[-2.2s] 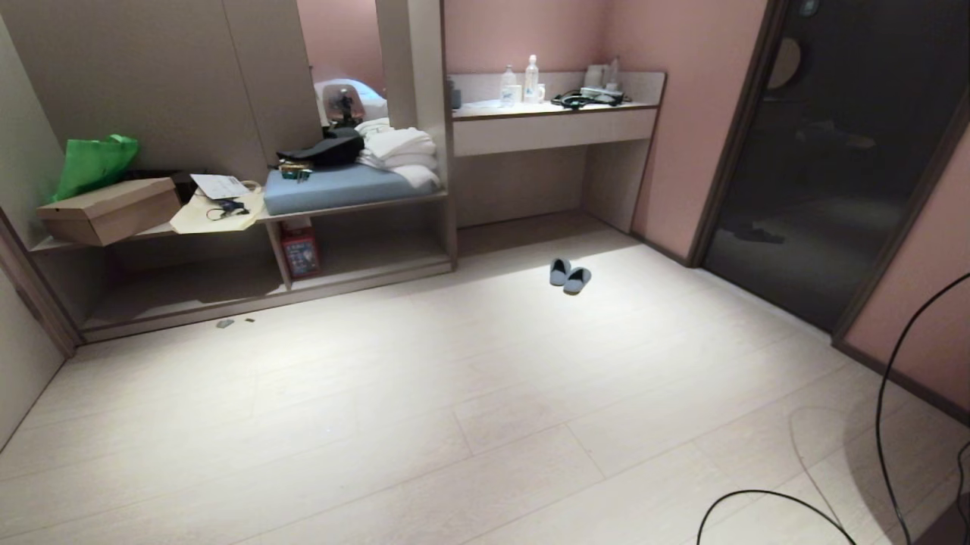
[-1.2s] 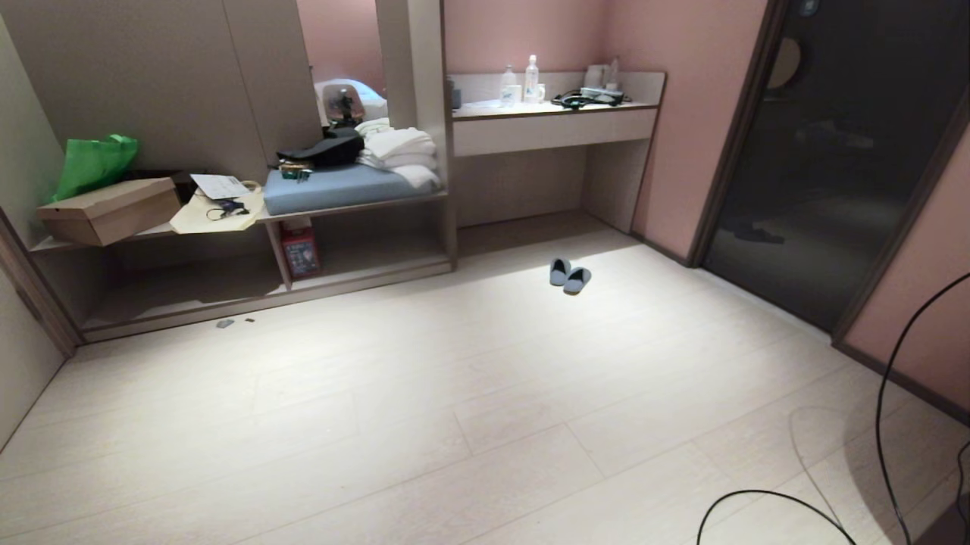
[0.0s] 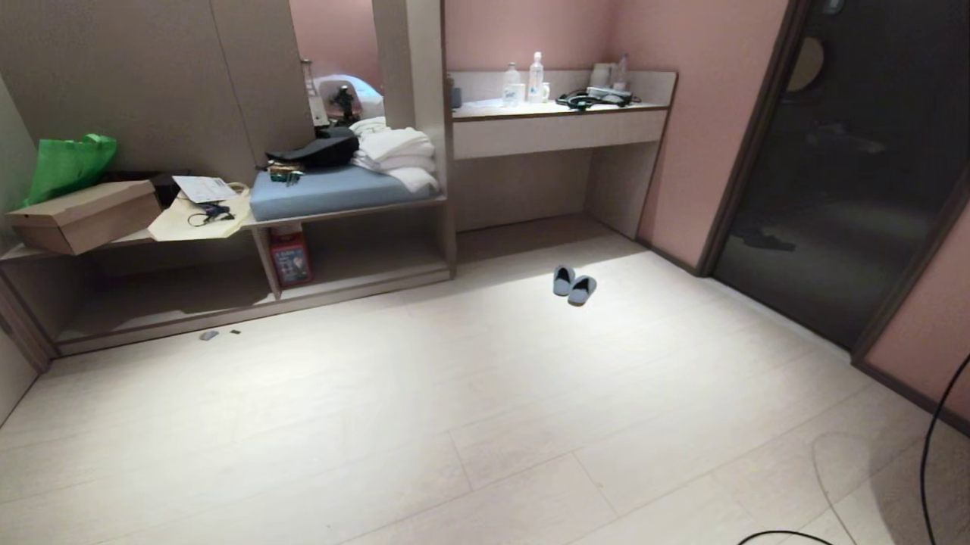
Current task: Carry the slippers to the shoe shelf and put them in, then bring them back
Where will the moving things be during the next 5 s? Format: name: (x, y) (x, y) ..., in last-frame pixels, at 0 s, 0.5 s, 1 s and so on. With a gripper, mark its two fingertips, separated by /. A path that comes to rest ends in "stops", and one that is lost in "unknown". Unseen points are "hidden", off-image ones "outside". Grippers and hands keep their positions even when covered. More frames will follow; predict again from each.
gray slipper: (564, 280) (567, 291) (571, 303) (576, 316) (582, 330) (589, 346) (597, 365) (605, 385) (614, 408) (625, 435) (623, 449)
gray slipper: (582, 289) (586, 302) (593, 314) (600, 329) (607, 346) (615, 364) (625, 384) (636, 406) (648, 433) (663, 464) (663, 478)

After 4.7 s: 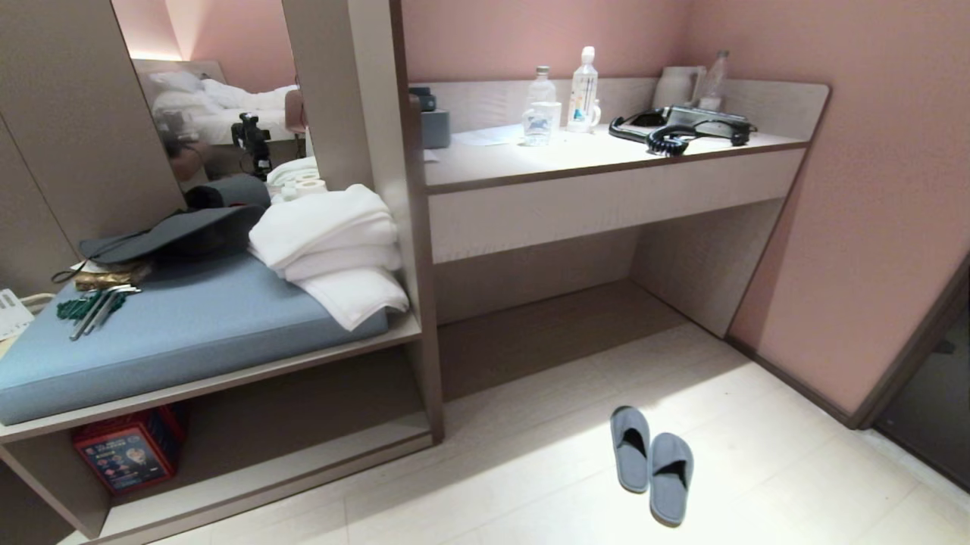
gray slipper: (630, 448) (617, 449) (545, 431) (532, 428) (532, 426) (532, 405) (533, 380) (536, 355) (539, 330) (543, 305) (547, 280)
gray slipper: (670, 478) (657, 478) (582, 452) (569, 448) (568, 446) (569, 424) (571, 400) (574, 375) (578, 353) (584, 329) (590, 305)

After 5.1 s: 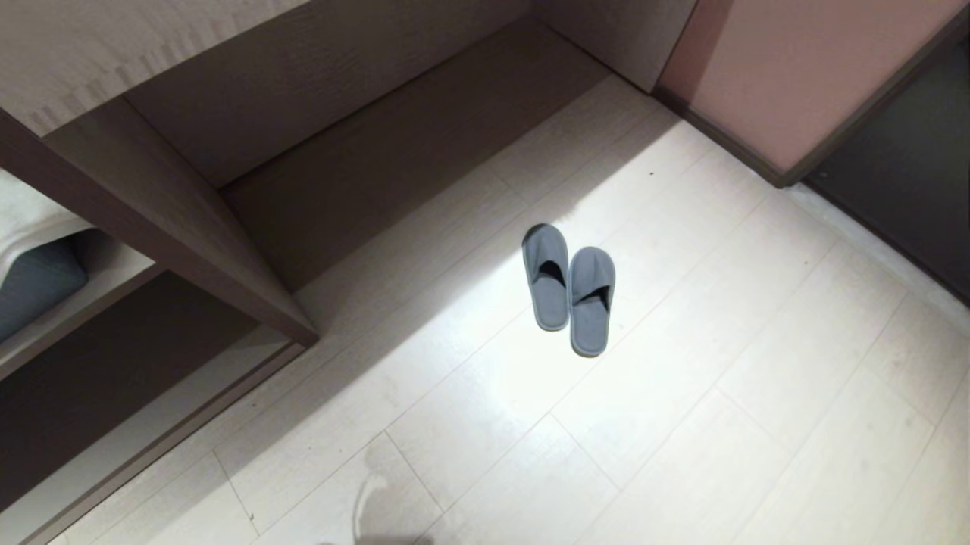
gray slipper: (547, 277) (552, 249) (559, 221) (571, 186) (582, 151) (600, 111) (616, 84) stops
gray slipper: (591, 301) (599, 277) (611, 250) (627, 220) (643, 190) (668, 155) (689, 129) stops
robot's right gripper: outside outside outside outside outside outside outside outside (787, 230)/(799, 229) (695, 182)/(748, 185) (673, 147)/(744, 152)

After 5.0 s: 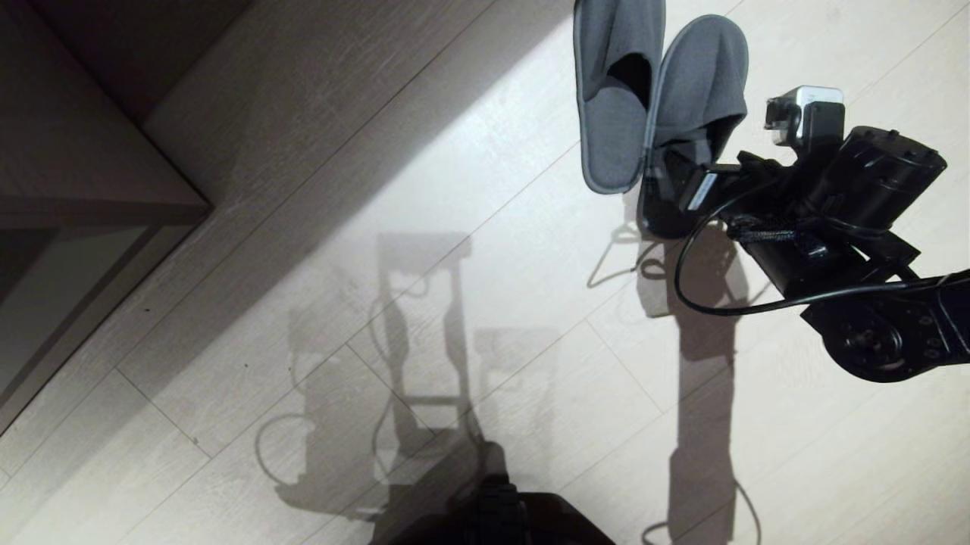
gray slipper: (618, 82) (618, 82) (618, 82) (618, 82) (619, 83) (622, 82) (625, 78) (633, 62) (690, 44) (885, 64) hidden
gray slipper: (691, 126) (691, 126) (691, 126) (693, 123) (696, 119) (702, 117) (708, 112) (727, 92) (770, 73) hidden hidden
robot's right gripper: (673, 147)/(744, 152) (646, 136)/(719, 140) (639, 126)/(712, 131) (646, 98)/(724, 99) (640, 85)/(719, 85) (650, 86)/(696, 86) (665, 84)/(667, 84) (675, 56)/(678, 56) (724, 41)/(726, 41) (913, 41)/(917, 40) outside

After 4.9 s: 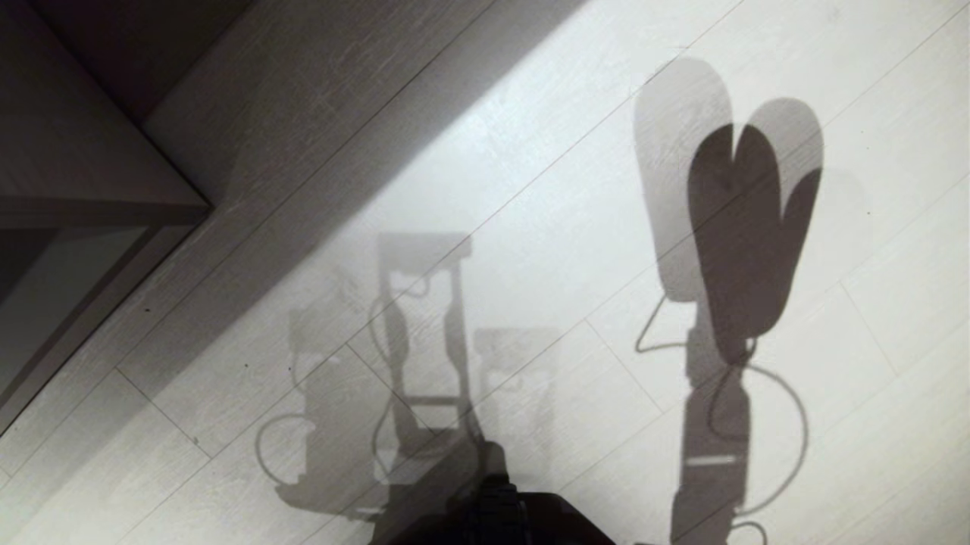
gray slipper: hidden hidden (955, 447) (915, 508) (910, 526) stops

